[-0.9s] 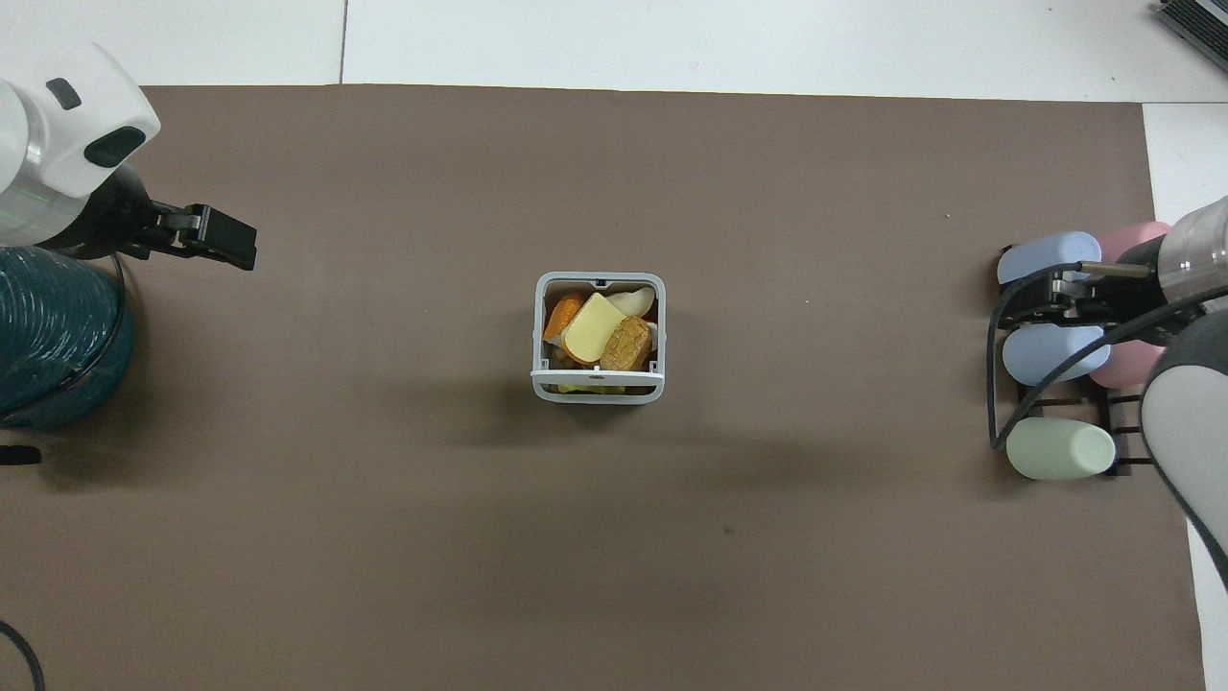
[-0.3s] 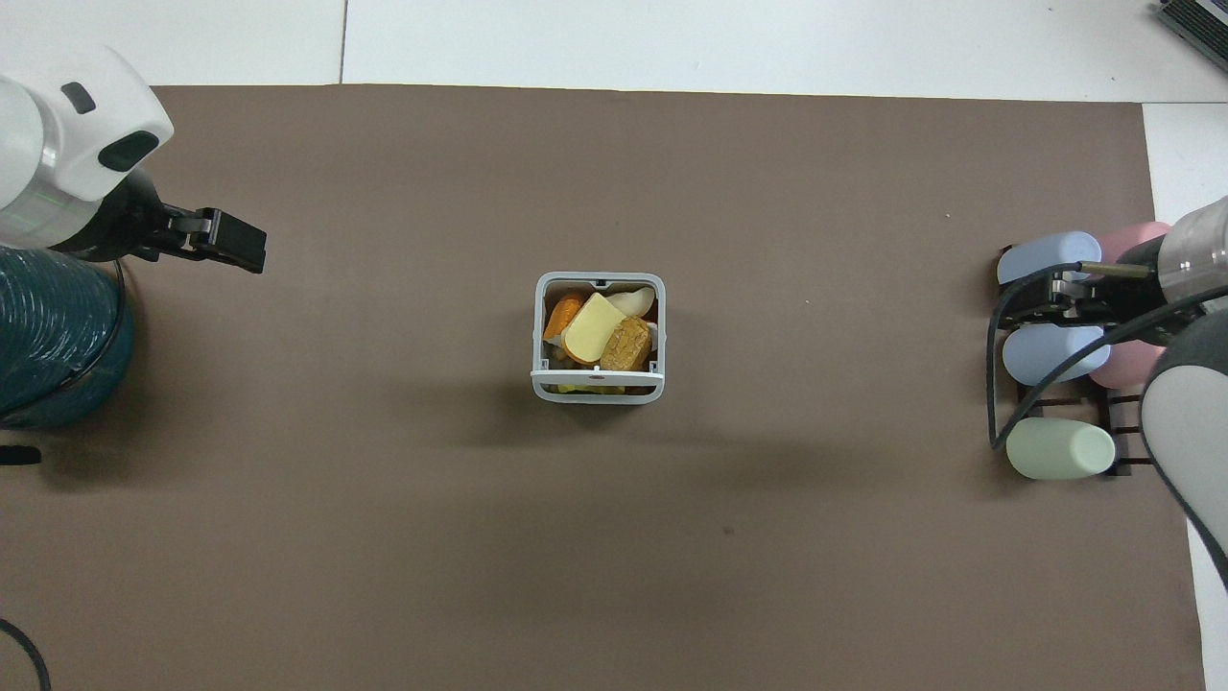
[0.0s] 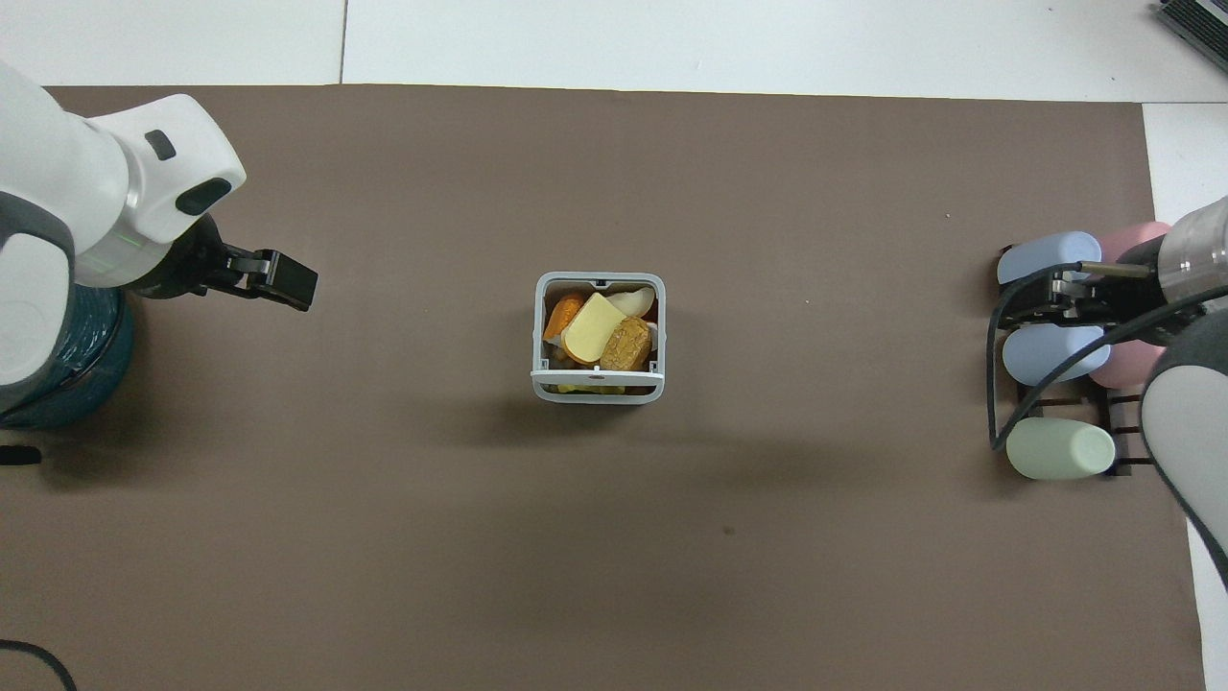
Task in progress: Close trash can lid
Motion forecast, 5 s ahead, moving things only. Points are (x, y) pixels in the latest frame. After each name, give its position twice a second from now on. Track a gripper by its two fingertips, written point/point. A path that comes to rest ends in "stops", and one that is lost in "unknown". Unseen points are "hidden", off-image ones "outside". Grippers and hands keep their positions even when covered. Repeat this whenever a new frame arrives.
white trash can lid: (599, 382) (599, 382) (599, 382) (599, 382) (599, 358) (599, 344) stops
robot's left gripper: (298, 295)/(201, 281) (398, 389)/(352, 383) (503, 457)/(491, 456) (578, 411)/(577, 411) (594, 350)/(593, 351) (582, 308)/(582, 308) (595, 288)/(594, 288) (594, 273)/(593, 273) (614, 267)/(585, 274) (529, 241)/(443, 250) (288, 225)/(189, 206)

